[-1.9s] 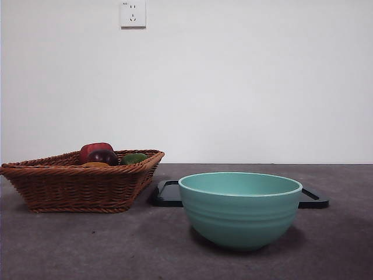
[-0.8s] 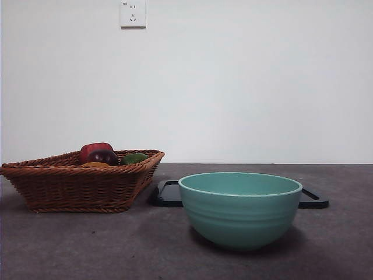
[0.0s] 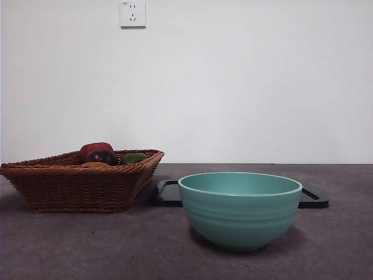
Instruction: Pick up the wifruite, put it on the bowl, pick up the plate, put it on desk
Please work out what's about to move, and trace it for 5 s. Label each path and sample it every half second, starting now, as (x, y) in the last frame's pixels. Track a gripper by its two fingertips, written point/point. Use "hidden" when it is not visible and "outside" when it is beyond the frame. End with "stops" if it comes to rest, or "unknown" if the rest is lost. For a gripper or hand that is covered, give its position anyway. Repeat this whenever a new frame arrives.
orange-brown fruit: (95, 177) (95, 177) (95, 177) (95, 177) (95, 177) (95, 177) (95, 177) (95, 177) (92, 174) (83, 165) (131, 114)
left gripper: outside outside outside outside outside (59, 93)/(110, 67) (68, 156)/(121, 146) (65, 183)/(117, 179) (66, 182)/(114, 179) (69, 169)/(105, 166) (114, 114)/(156, 118)

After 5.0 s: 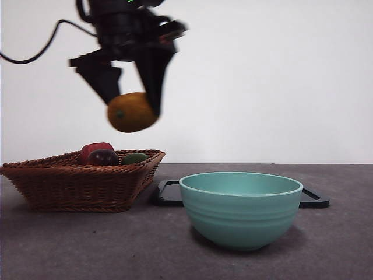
orange-brown fruit: (133, 112) (225, 122) (237, 191) (240, 204) (242, 214) (245, 214) stops
left gripper: (116, 112)/(158, 116) (204, 126)/(258, 125) (219, 195)/(269, 199) (218, 206)/(269, 208) (212, 204)/(273, 204) (213, 140)/(281, 132) outside outside outside outside outside

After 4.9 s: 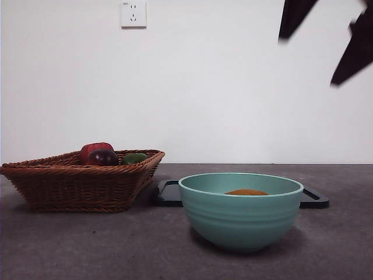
orange-brown fruit: (245, 214) (245, 214) (243, 214) (234, 214) hidden hidden hidden hidden hidden hidden hidden
teal bowl: (241, 211) (241, 211) (241, 211) (239, 202) (230, 164) (231, 159) (233, 173) (231, 177) stops
right gripper: (283, 40)/(334, 86) (281, 157)/(338, 173) (271, 199)/(323, 208) (272, 200)/(297, 205) (262, 157)/(276, 159) (260, 153)/(267, 153) (250, 168)/(272, 174) (248, 110)/(292, 118) (281, 14)/(333, 23) outside outside

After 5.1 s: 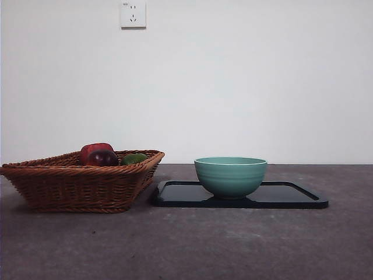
orange-brown fruit: hidden hidden hidden hidden hidden hidden hidden hidden (222, 176) (231, 161) (232, 99)
left gripper: outside outside outside (202, 45)/(269, 6) (211, 111)/(267, 97) (211, 148)/(263, 139) (207, 168)/(258, 165) (204, 170)/(254, 169) (203, 178)/(251, 177) (217, 162)/(251, 163) (217, 102)/(252, 102)

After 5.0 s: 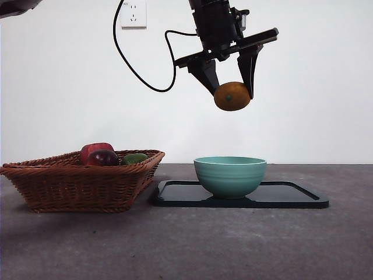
orange-brown fruit: (232, 96) (219, 28) (118, 68) (79, 103) (86, 137) (101, 166) (99, 173) (100, 177) stops
left gripper: (217, 99)/(252, 99) (203, 32)/(242, 29) (105, 63)/(141, 79) (66, 101)/(103, 116) (73, 138)/(110, 147) (87, 168)/(125, 171) (78, 172)/(127, 174) (72, 104)/(121, 106) (47, 10)/(105, 0) outside outside

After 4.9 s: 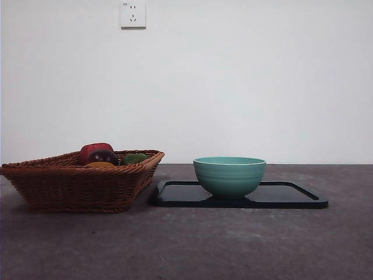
teal bowl: (230, 177) (230, 177) (230, 177) (230, 177) (230, 177) (232, 176) (244, 149) (253, 161) (245, 211) (237, 212) (237, 212)
right gripper: outside outside (264, 48)/(320, 82) (243, 124)/(295, 140) (248, 164)/(275, 169) (260, 168)/(268, 169) (276, 138)/(282, 139) (291, 148)/(299, 149) (284, 199)/(295, 200) (273, 164)/(305, 171) (281, 32)/(349, 61)

